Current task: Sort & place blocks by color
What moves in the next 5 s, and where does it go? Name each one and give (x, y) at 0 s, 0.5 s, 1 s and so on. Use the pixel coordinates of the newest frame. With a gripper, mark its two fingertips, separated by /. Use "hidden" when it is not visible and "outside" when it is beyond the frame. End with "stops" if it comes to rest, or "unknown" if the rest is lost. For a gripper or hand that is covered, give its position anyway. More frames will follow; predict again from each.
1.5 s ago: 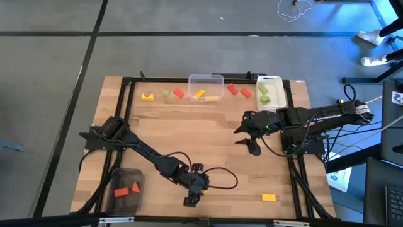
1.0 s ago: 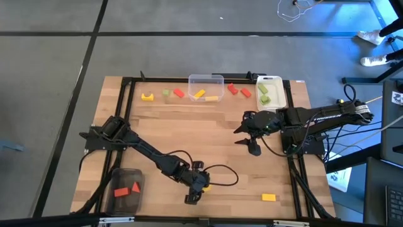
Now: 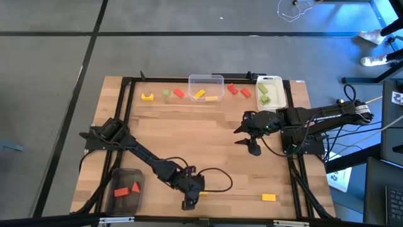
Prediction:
robot's left gripper: (199, 189)/(199, 196) (200, 181)/(200, 188) (198, 177)/(198, 185) (199, 183)/(200, 191) (204, 187)/(204, 194) (206, 188)/(205, 195) (202, 185)/(201, 193) (201, 187)/(200, 194) (200, 189)/(199, 196) (202, 185)/(201, 192) (202, 183)/(202, 190)

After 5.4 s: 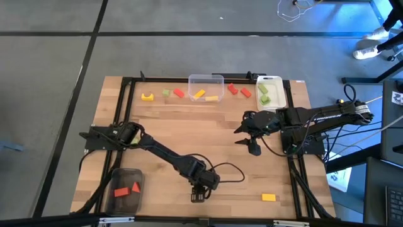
robot's left gripper: (202, 183)/(202, 190) (202, 184)/(202, 191) (203, 182)/(203, 189) (202, 180)/(202, 187) (202, 175)/(202, 180) (208, 143)/(209, 148) (211, 96)/(212, 101) (206, 84)/(208, 87) (206, 83)/(209, 87) (212, 99)/(213, 105) (205, 112)/(206, 119)
robot's right gripper: (235, 143)/(234, 134) (235, 143)/(234, 134) (235, 143)/(234, 134) (235, 143)/(234, 134) (235, 143)/(234, 133) (235, 130)/(236, 120) (240, 129)/(241, 119) (239, 129)/(241, 119) (239, 131)/(240, 121) (237, 131)/(238, 121) (257, 161)/(255, 153)

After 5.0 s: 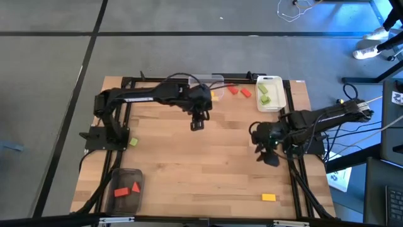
yellow rectangular block: (268, 197) (268, 197) (268, 197) hidden hidden hidden hidden hidden hidden (208, 144) (205, 145)
robot's left gripper: (205, 112)/(206, 119) (196, 120)/(197, 128) (191, 133)/(191, 141) (189, 139)/(190, 147) (189, 139)/(190, 147) (189, 139)/(190, 147) (189, 139)/(190, 147) (191, 139)/(189, 147) (190, 142)/(186, 150) (195, 142)/(191, 148) (201, 146)/(196, 152)
robot's right gripper: (257, 161)/(255, 153) (269, 184)/(267, 175) (271, 200)/(269, 191) (270, 205)/(269, 195) (267, 200)/(266, 190) (265, 196)/(266, 191) (255, 187)/(255, 182) (233, 179)/(234, 174) (211, 155)/(210, 149) (208, 150)/(206, 144) (206, 152)/(204, 147)

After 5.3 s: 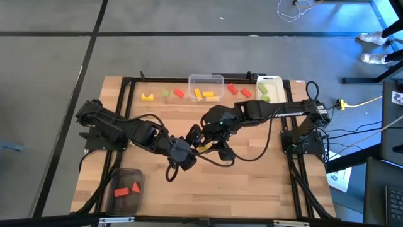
yellow rectangular block: (204, 147) (205, 146) (205, 147) (201, 147) (184, 144) hidden hidden hidden hidden hidden (196, 98)
robot's left gripper: (205, 146)/(200, 151) (206, 143)/(201, 149) (204, 148)/(203, 149) (201, 145)/(199, 147) (183, 142)/(182, 144) (155, 144)/(156, 146) (150, 144)/(151, 145) (168, 102)/(169, 104) (192, 84)/(193, 85) (197, 88)/(198, 89) (196, 85)/(199, 88)
robot's right gripper: (206, 152)/(204, 147) (206, 152)/(204, 147) (206, 153)/(204, 147) (206, 153)/(203, 144) (213, 151)/(209, 143) (216, 140)/(213, 130) (215, 130)/(213, 120) (226, 104)/(229, 95) (238, 92)/(242, 83) (239, 93)/(243, 83) (238, 97)/(241, 87)

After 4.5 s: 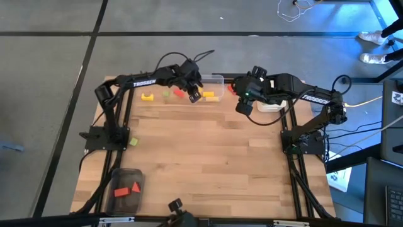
red arch block: (232, 89) (232, 89) hidden hidden hidden hidden (232, 89) (232, 91) (222, 115) (219, 130) (216, 137)
robot's left gripper: (197, 88)/(198, 89) (196, 85)/(199, 88) (195, 92)/(196, 96) (193, 101)/(194, 105) (191, 106)/(193, 111) (191, 107)/(192, 111) (191, 107)/(192, 111) (190, 107)/(190, 112) (192, 114)/(190, 119) (204, 133)/(200, 136) (211, 140)/(207, 142)
robot's right gripper: (239, 93)/(243, 83) (238, 97)/(241, 87) (232, 101)/(235, 93) (232, 86)/(237, 81) (230, 91)/(235, 86) (229, 94)/(234, 90) (231, 94)/(234, 91) (233, 97)/(236, 93) (224, 118)/(224, 113) (220, 136)/(219, 131) (219, 144)/(217, 140)

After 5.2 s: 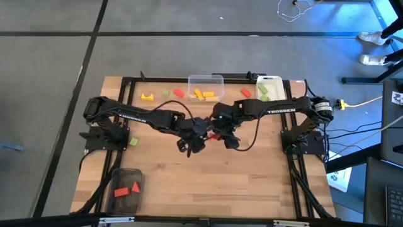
red arch block: (215, 136) (214, 137) (212, 145) stops
robot's left gripper: (209, 138)/(205, 141) (186, 141)/(184, 146) (185, 142)/(183, 147) (184, 142)/(183, 147) (184, 142)/(183, 147) (195, 138)/(194, 143) (205, 137)/(202, 140) (209, 144)/(205, 146) (211, 147)/(207, 148) stops
robot's right gripper: (218, 140)/(216, 135) (216, 140)/(216, 136) (214, 148)/(213, 144) (214, 151)/(213, 142) (214, 146)/(213, 134) (226, 132)/(226, 119) (239, 128)/(239, 115) (243, 127)/(242, 113) stops

